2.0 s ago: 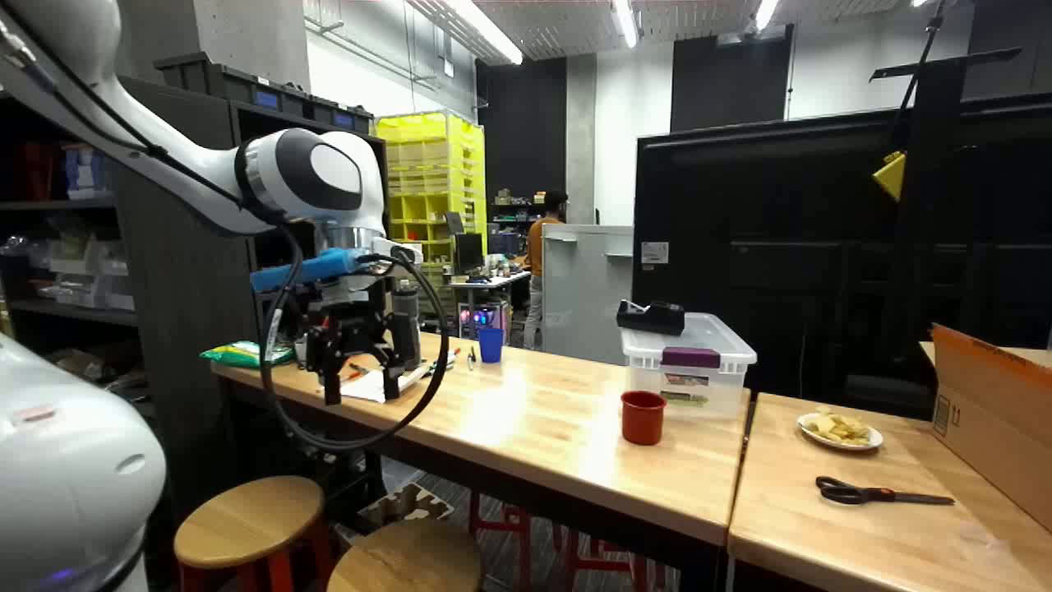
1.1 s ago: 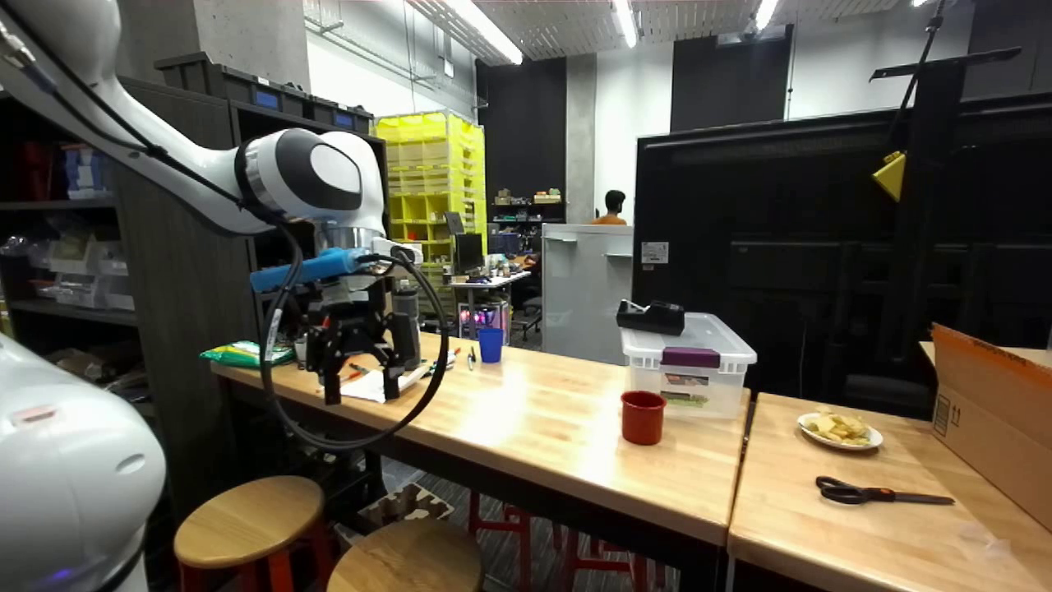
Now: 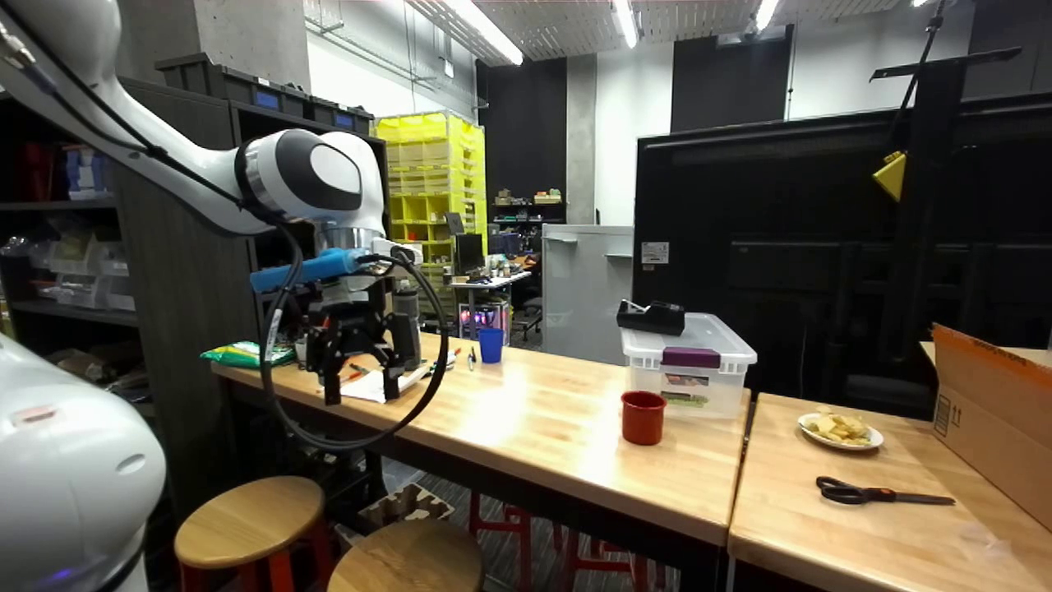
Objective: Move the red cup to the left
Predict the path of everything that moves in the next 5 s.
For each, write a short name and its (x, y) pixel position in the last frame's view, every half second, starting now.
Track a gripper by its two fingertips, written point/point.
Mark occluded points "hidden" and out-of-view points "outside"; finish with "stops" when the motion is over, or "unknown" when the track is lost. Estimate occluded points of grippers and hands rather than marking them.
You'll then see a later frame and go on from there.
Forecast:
gripper: (395, 404)/(340, 409) (395, 404)/(340, 409) (395, 404)/(340, 409) (395, 404)/(340, 409) (395, 404)/(340, 409) (395, 404)/(340, 409) (402, 400)/(348, 404) (472, 347)/(425, 352) (527, 353)/(495, 350) (561, 353)/(543, 342) (595, 355)/(585, 340)

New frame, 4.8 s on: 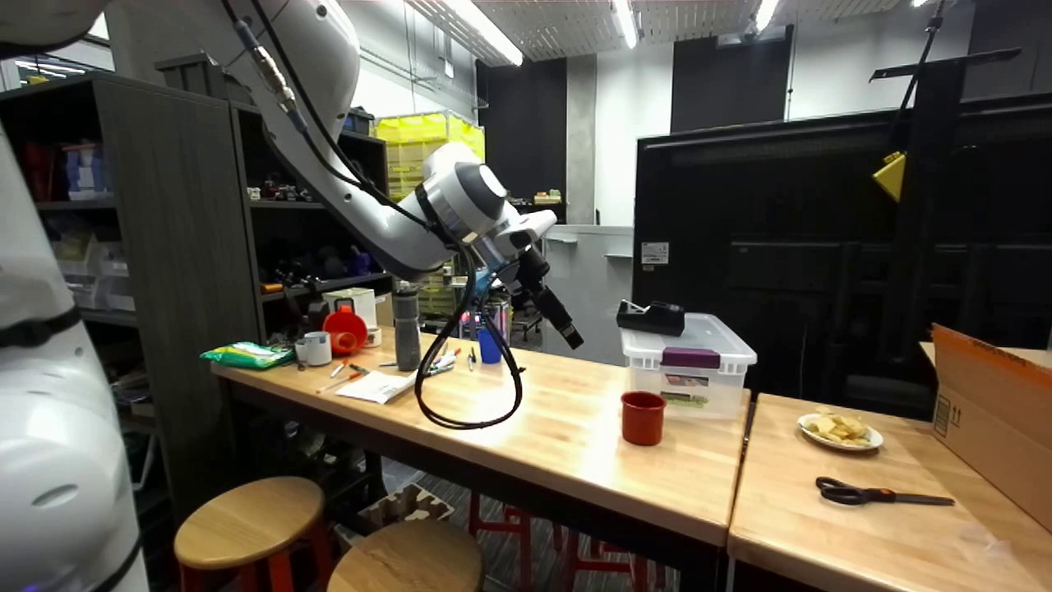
gripper: (581, 348)/(569, 334) (603, 376)/(596, 358) (579, 395)/(573, 370) (550, 383)/(545, 353) (536, 376)/(537, 345) (521, 372)/(526, 341) (521, 373)/(526, 342) (523, 373)/(528, 342) (566, 365)/(577, 332) (602, 386)/(621, 358) (614, 386)/(636, 362)

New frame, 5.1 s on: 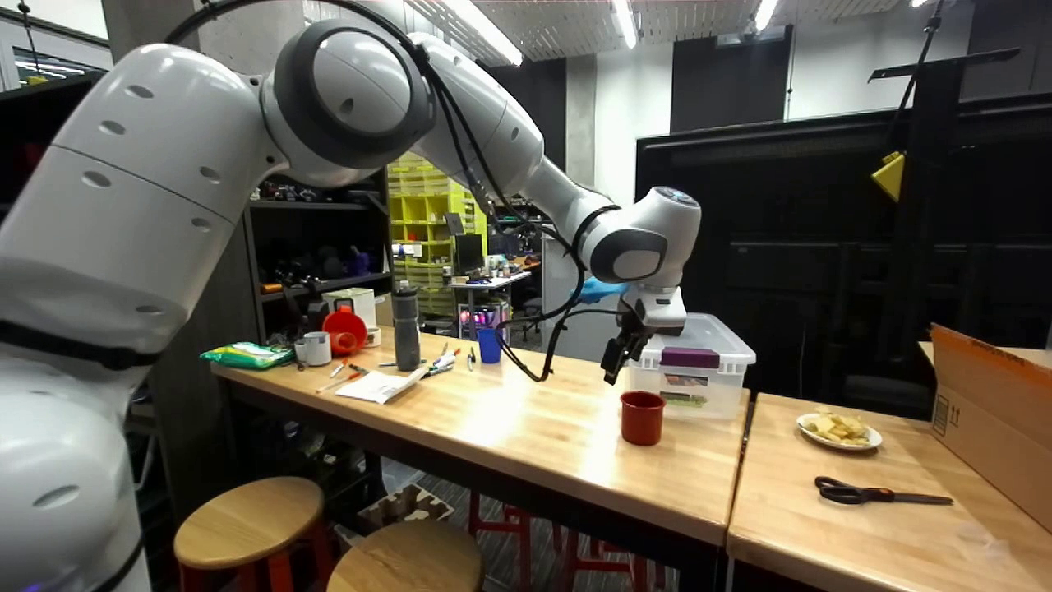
red cup: (643, 418) (643, 418) (643, 418) (643, 418) (643, 418) (643, 418) (643, 418) (643, 418) (649, 425) (658, 430) (671, 435)
gripper: (611, 385)/(633, 362) (608, 387)/(630, 368) (655, 424)/(679, 404) (690, 442)/(711, 418) (626, 391)/(632, 370) (619, 393)/(624, 372) (627, 400)/(634, 381) (631, 415)/(640, 396) (647, 435)/(657, 416) (660, 441)/(666, 429) (668, 436)/(669, 434)

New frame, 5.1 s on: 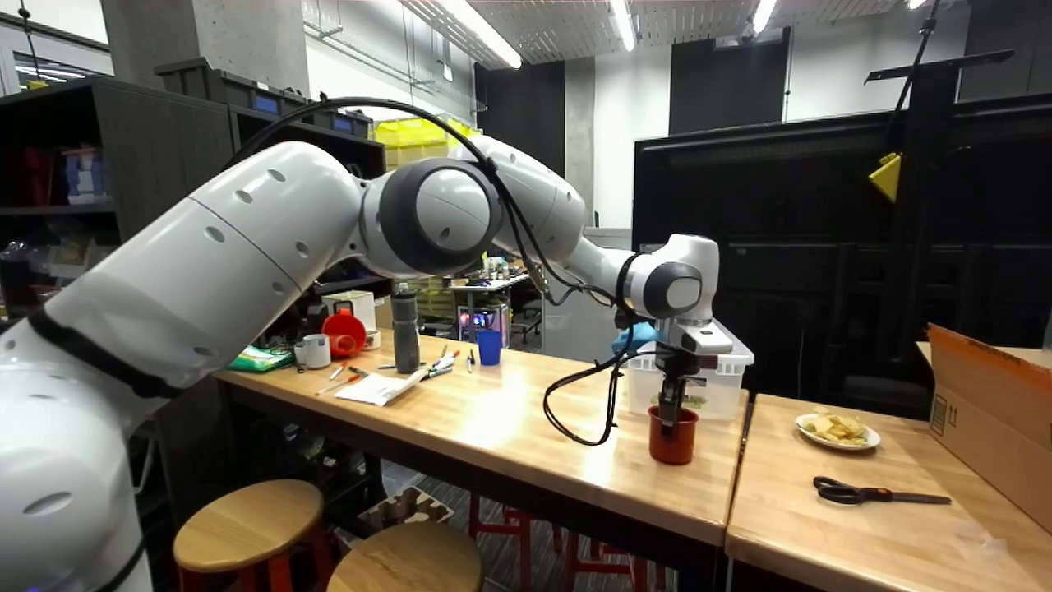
red cup: (672, 436) (637, 396) (602, 357) (572, 336) (551, 327) (547, 313) (544, 299) (541, 295) (540, 303) stops
gripper: (668, 435)/(669, 433) (652, 406)/(653, 404) (602, 356)/(602, 354) (574, 336)/(573, 334) (553, 324)/(552, 323) (542, 303)/(542, 302) (542, 288)/(541, 287) (544, 287)/(543, 287) (544, 300)/(542, 299) stops

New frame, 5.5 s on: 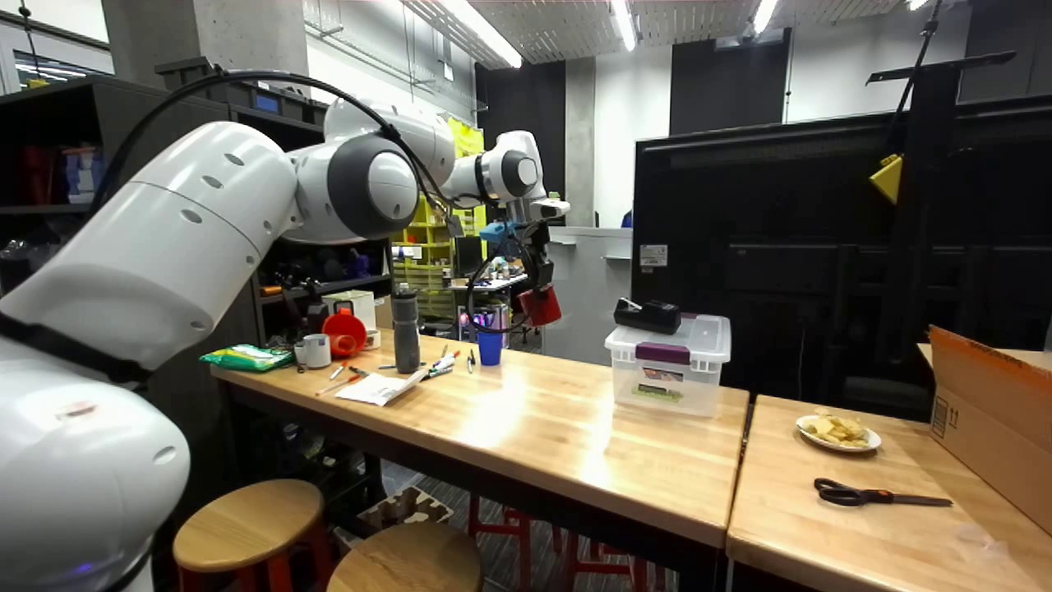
red cup: (541, 306) (541, 306) (541, 306) (541, 306) (533, 305) (523, 304) (503, 299) (487, 286) (474, 280) (463, 277) (451, 282)
gripper: (544, 299)/(543, 299) (544, 299)/(543, 299) (544, 299)/(543, 299) (544, 299)/(543, 299) (545, 301)/(543, 301) (531, 300)/(530, 299) (508, 293)/(506, 292) (492, 277)/(490, 276) (477, 273)/(475, 273) (466, 268)/(464, 268) (459, 274)/(458, 274)

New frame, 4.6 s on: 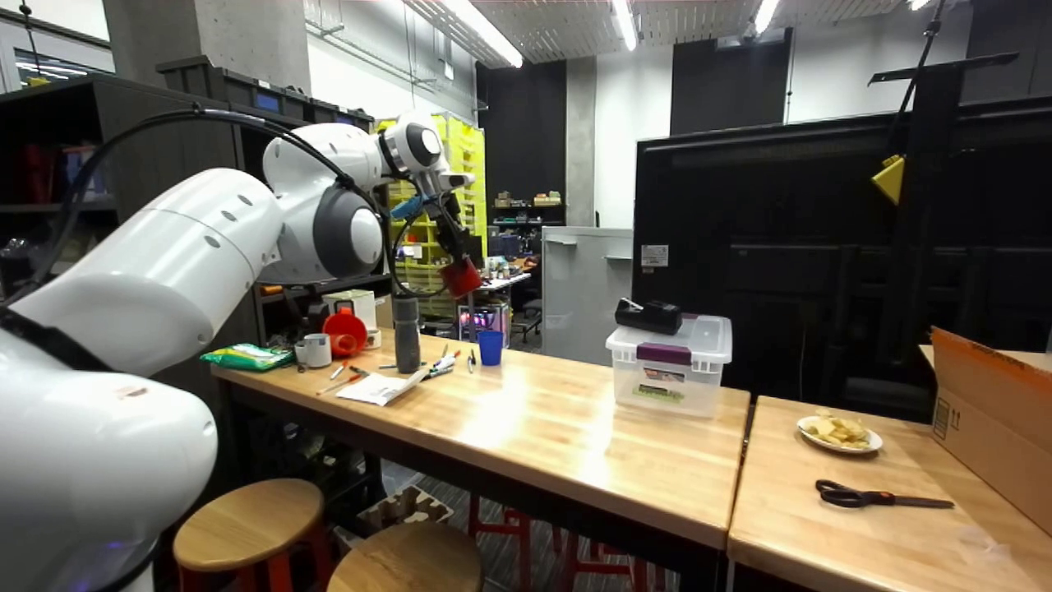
red cup: (460, 276) (447, 284) (439, 299) (444, 313) (450, 334) (455, 348) (459, 356) (463, 363) (464, 363) (467, 370) (471, 378)
gripper: (465, 268)/(463, 268) (454, 277)/(453, 276) (442, 292)/(440, 292) (452, 307)/(450, 306) (456, 326)/(454, 325) (464, 350)/(463, 349) (469, 356)/(467, 355) stops

